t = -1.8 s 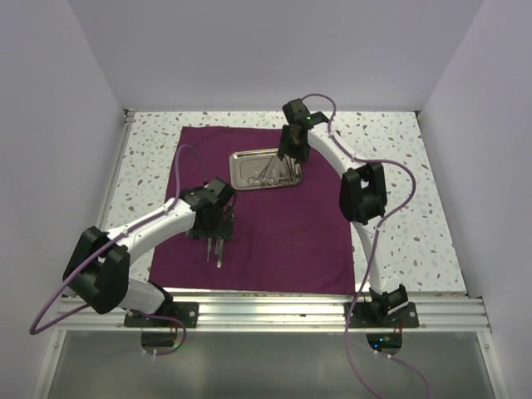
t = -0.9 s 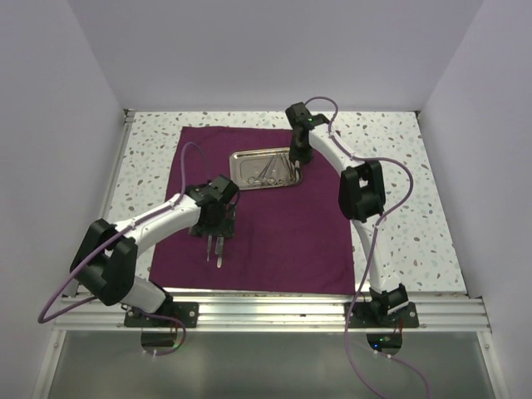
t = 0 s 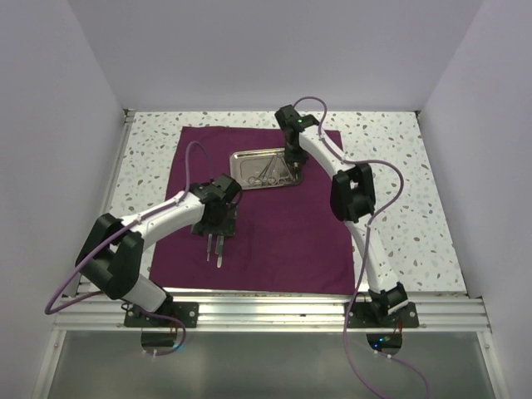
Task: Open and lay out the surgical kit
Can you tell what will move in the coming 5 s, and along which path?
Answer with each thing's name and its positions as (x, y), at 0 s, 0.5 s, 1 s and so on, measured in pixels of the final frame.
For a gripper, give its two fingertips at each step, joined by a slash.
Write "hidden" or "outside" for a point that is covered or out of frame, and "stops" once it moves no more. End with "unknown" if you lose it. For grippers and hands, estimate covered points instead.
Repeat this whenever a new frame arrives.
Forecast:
steel instrument tray: (265, 169) (265, 169) (265, 169) (265, 172) (265, 178) (265, 184) stops
pointed steel tweezers: (294, 168) (294, 168) (293, 170) (293, 173) (301, 191) (327, 229) (310, 245) (317, 249) (311, 261) (305, 260) (308, 254)
thin steel tweezers: (289, 168) (289, 168) (288, 170) (287, 173) (287, 180) (288, 187) (288, 187) (288, 187) hidden hidden hidden
broad steel tweezers: (284, 169) (284, 169) (284, 170) (283, 173) (282, 180) (282, 188) (282, 188) (282, 188) hidden hidden hidden
ring-handled steel forceps: (262, 172) (262, 172) (261, 173) (261, 176) (260, 182) (261, 188) (261, 188) (261, 188) hidden hidden hidden
steel surgical scissors: (269, 173) (269, 173) (268, 174) (267, 177) (267, 184) (268, 189) (268, 190) (268, 190) hidden hidden hidden
robot's left gripper: (204, 234)/(226, 236) (205, 232)/(226, 235) (205, 231)/(226, 233) (206, 231)/(225, 234) (218, 201)/(239, 204) (246, 172)/(265, 176) (266, 177)/(283, 181) (281, 183)/(292, 186) (286, 210)/(297, 214) (291, 239)/(300, 245) (293, 240)/(300, 245)
robot's right gripper: (294, 165)/(299, 165) (293, 167)/(297, 167) (292, 171)/(296, 170) (292, 180)/(292, 180) (299, 192)/(299, 192) (328, 229)/(328, 229) (310, 247)/(337, 251) (320, 251)/(348, 253) (311, 264)/(339, 267) (307, 263)/(334, 265) (300, 250)/(328, 252)

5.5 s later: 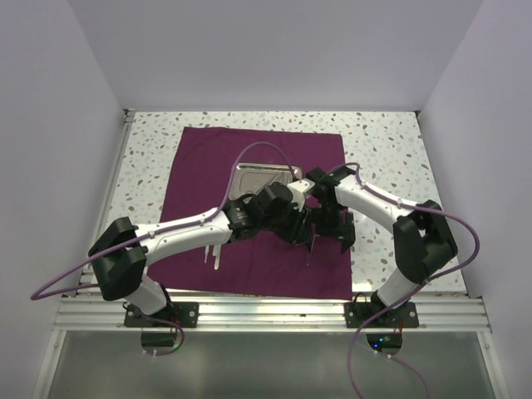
pointed steel tweezers: (311, 247) (313, 223) (313, 203) (307, 199) hidden hidden hidden (295, 236) (292, 239) (300, 246) (304, 252)
robot's left gripper: (303, 235)/(310, 240) (299, 220)/(313, 227) (278, 220)/(295, 229) (281, 212)/(299, 220) (290, 212)/(306, 220) (292, 206)/(308, 214) (302, 207)/(306, 209) (302, 221)/(305, 223) (296, 235)/(296, 235) (307, 240)/(307, 240) (285, 221)/(313, 229)
robot's right gripper: (310, 250)/(340, 253) (309, 231)/(339, 234) (313, 207)/(343, 212) (306, 198)/(335, 204) (299, 196)/(328, 205) (301, 210)/(330, 219) (301, 209)/(330, 220) (313, 203)/(342, 214) (321, 192)/(349, 203) (335, 191)/(364, 203) (325, 182)/(351, 194)

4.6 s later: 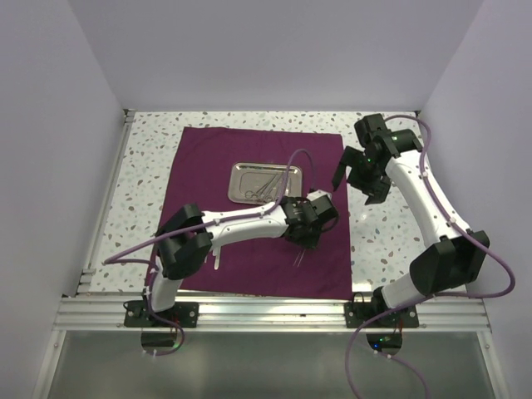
thin steel tweezers: (288, 187) hidden (288, 187) (288, 187) (288, 187) (288, 187) (290, 188) (315, 212) (313, 248) stops
robot's left gripper: (299, 241)/(310, 245) (276, 202)/(306, 206) (212, 181)/(243, 180) (208, 188)/(239, 187) (206, 188)/(237, 187) (209, 187)/(238, 187) (212, 184)/(240, 184) (233, 184)/(259, 187) (264, 176)/(286, 179) (275, 186)/(290, 188) (281, 184)/(287, 185)
robot's right gripper: (336, 189)/(365, 202) (311, 183)/(335, 191) (286, 181)/(295, 183) (288, 184)/(294, 184) (288, 185)/(293, 186) (286, 185)/(292, 186) (292, 185)/(292, 185) (315, 201)/(315, 201) (303, 239)/(324, 246) (326, 217)/(355, 225) (337, 224)/(366, 232)

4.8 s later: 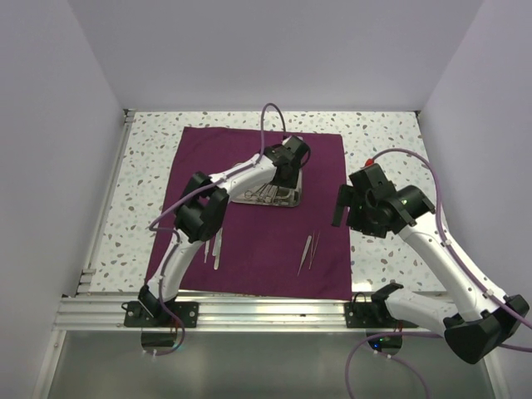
broad steel tweezers: (280, 186) (281, 187) (286, 197) (293, 215) (295, 233) (296, 252) stops
robot's left gripper: (279, 184)/(290, 186) (283, 186)/(285, 186) (287, 189)/(287, 189) (292, 207)/(292, 207) (293, 246)/(301, 246) (301, 210)/(318, 211) (249, 162)/(264, 162) (251, 178)/(262, 180) (253, 181)/(262, 184) (259, 182)/(268, 185) (266, 183)/(275, 186)
robot's right gripper: (334, 223)/(363, 231) (339, 224)/(368, 231) (341, 223)/(370, 230) (348, 188)/(377, 198) (347, 179)/(374, 189) (345, 183)/(372, 193) (338, 183)/(366, 195) (337, 186)/(365, 197) (345, 189)/(373, 201) (345, 199)/(374, 210) (347, 205)/(375, 216)

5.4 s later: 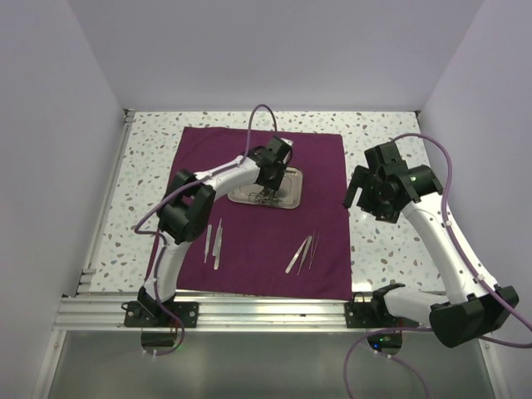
ring-handled steel forceps: (265, 189) (264, 187) (263, 185) (251, 200) (252, 223) (253, 246) stops
robot's left gripper: (266, 184)/(274, 187) (267, 182)/(267, 182) (268, 177)/(268, 177) (256, 192)/(256, 192) (250, 236)/(263, 237) (257, 185)/(272, 186) (254, 175)/(266, 180) (261, 177)/(272, 181) (267, 175)/(269, 176) (264, 175)/(266, 175) (255, 176)/(255, 176)
robot's right gripper: (348, 206)/(376, 217) (348, 206)/(377, 217) (347, 206)/(376, 216) (339, 187)/(367, 197) (329, 175)/(356, 182) (338, 171)/(367, 178) (349, 172)/(379, 180) (348, 173)/(378, 181) (350, 173)/(379, 181) (348, 173)/(377, 180) (345, 174)/(374, 182)

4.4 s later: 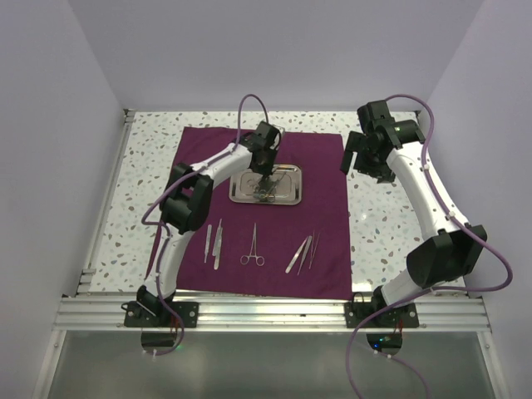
steel surgical scissors: (263, 183) (259, 184) (256, 185) (256, 185) (257, 185) (258, 186) (251, 199) (249, 222) (259, 249) stops
robot's left gripper: (265, 174)/(267, 175) (256, 175)/(256, 175) (250, 181)/(255, 183) (254, 184)/(259, 186) (258, 178)/(261, 179) (261, 179)/(262, 179) (265, 174)/(266, 174) (251, 215)/(253, 215) (251, 216)/(271, 219) (270, 177)/(286, 182) (268, 179)/(282, 184)
robot's right gripper: (348, 173)/(378, 180) (345, 172)/(374, 180) (346, 175)/(375, 184) (347, 179)/(377, 187) (348, 179)/(377, 187) (347, 179)/(377, 187) (345, 178)/(374, 186) (344, 187)/(372, 194) (344, 190)/(372, 198) (350, 187)/(379, 195) (350, 186)/(380, 194)

